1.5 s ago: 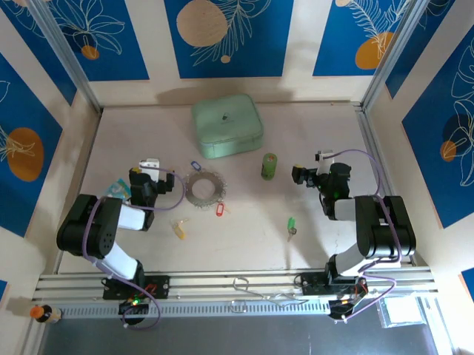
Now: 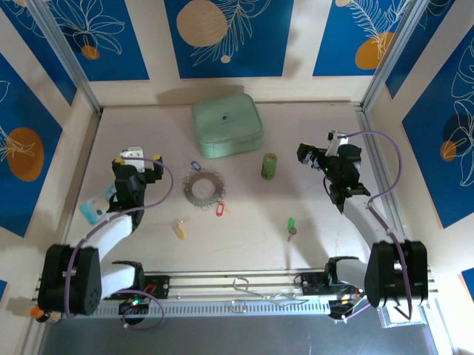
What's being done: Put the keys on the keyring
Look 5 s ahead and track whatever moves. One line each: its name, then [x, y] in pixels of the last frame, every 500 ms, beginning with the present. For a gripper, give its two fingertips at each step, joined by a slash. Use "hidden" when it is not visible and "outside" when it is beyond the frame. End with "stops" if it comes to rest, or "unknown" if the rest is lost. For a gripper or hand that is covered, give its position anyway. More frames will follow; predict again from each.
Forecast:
metal keyring disc with red and blue tags: [204, 189] [204, 189] [204, 189] [204, 189] [204, 189] [204, 189] [207, 186] [215, 187] [222, 188] [230, 189] [230, 197]
robot's left gripper: [125, 159]/[153, 157] [145, 183]/[166, 179] [174, 209]/[189, 205] [185, 209]/[195, 206] [192, 206]/[198, 204] [196, 205]/[196, 205] [200, 183]/[200, 183] [210, 163]/[211, 163] [227, 166]/[227, 166] [231, 176]/[231, 176] [231, 191]/[231, 191]
robot's right gripper: [305, 145]/[329, 148] [260, 173]/[279, 173] [234, 194]/[251, 190] [237, 193]/[255, 190] [241, 190]/[259, 188] [242, 190]/[260, 188] [247, 183]/[264, 182] [256, 173]/[273, 172] [262, 161]/[280, 160] [255, 169]/[268, 160] [248, 194]/[251, 184]

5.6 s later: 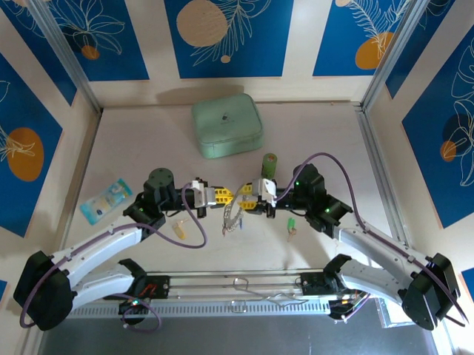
robot's left gripper: [233, 196]/[233, 197] [233, 195]/[233, 196] [231, 190]/[232, 201] [229, 194]/[230, 203] [232, 197]/[232, 200] [233, 201]/[233, 201] [235, 194]/[235, 195] [236, 195]/[236, 196] [232, 195]/[233, 203] [233, 202]/[233, 207] [233, 204]/[234, 207]
robot's right gripper: [239, 202]/[240, 193] [235, 200]/[236, 195] [235, 199]/[235, 198] [240, 198]/[240, 197] [235, 198]/[235, 198] [246, 201]/[247, 192] [241, 200]/[242, 191] [237, 197]/[237, 196] [240, 195]/[240, 194] [239, 201]/[239, 200] [235, 202]/[235, 202]

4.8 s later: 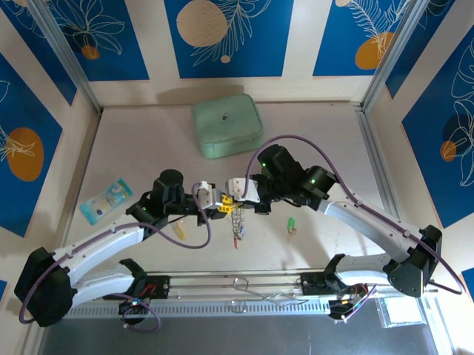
robot's left gripper: [233, 204]/[234, 208] [234, 200]/[235, 205] [234, 203]/[234, 204] [232, 203]/[232, 204] [232, 204]/[232, 204] [221, 188]/[224, 200] [228, 197]/[229, 207] [230, 203]/[230, 207] [229, 207]/[229, 207] [229, 208]/[229, 209] [229, 204]/[229, 212]

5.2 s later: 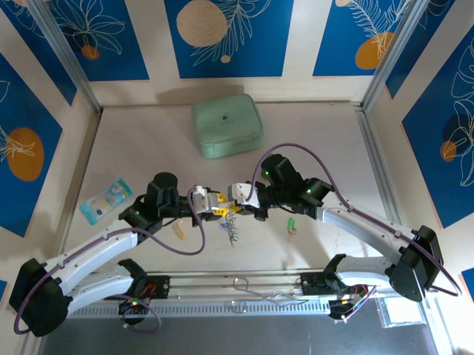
robot's left gripper: [227, 202]/[228, 210] [227, 208]/[227, 208] [227, 208]/[227, 209] [223, 194]/[227, 212] [182, 183]/[197, 188] [164, 221]/[178, 217] [166, 229]/[176, 223] [171, 228]/[178, 224] [175, 223]/[175, 223] [181, 221]/[181, 221] [182, 225]/[182, 225]

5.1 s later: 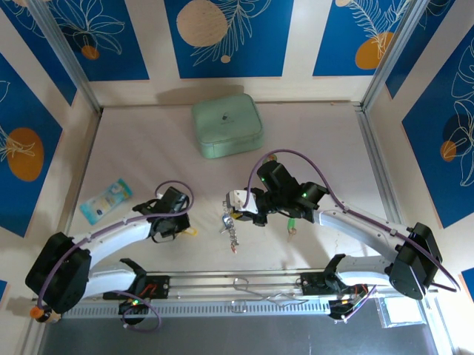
key with yellow tag: [187, 230] [187, 230] [186, 228] [185, 220] [192, 202] [207, 199] [214, 207] [217, 214] [218, 216] stops
robot's left gripper: [182, 225]/[183, 224] [181, 225]/[183, 225] [182, 225]/[183, 225] [182, 209]/[183, 209] [192, 184]/[193, 185] [210, 192]/[210, 193] [217, 205]/[217, 206] [218, 213]/[218, 213] [219, 213]/[219, 214] [221, 215]/[221, 216] [221, 217]/[221, 218]

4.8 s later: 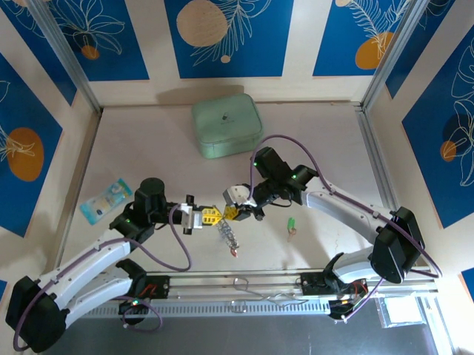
metal keyring disc with red and blue tags: [226, 226] [226, 225] [225, 224] [222, 217] [220, 218] stops
key with yellow tag: [220, 218] [220, 218] [219, 218] [216, 208] stops
robot's left gripper: [221, 217]/[221, 217] [221, 218]/[221, 218] [220, 217]/[220, 217] [215, 203]/[216, 218] [209, 195]/[214, 207] [215, 204]/[217, 211] [215, 204]/[216, 209] [214, 203]/[215, 210] [215, 207]/[216, 208] stops
robot's right gripper: [226, 217]/[226, 216] [227, 216]/[226, 216] [226, 214]/[226, 213] [224, 206]/[224, 206] [222, 207]/[222, 206] [219, 205]/[219, 205] [219, 206]/[219, 206] [219, 207]/[219, 207] [218, 208]/[218, 207] [222, 209]/[221, 200] [221, 211]/[219, 203]

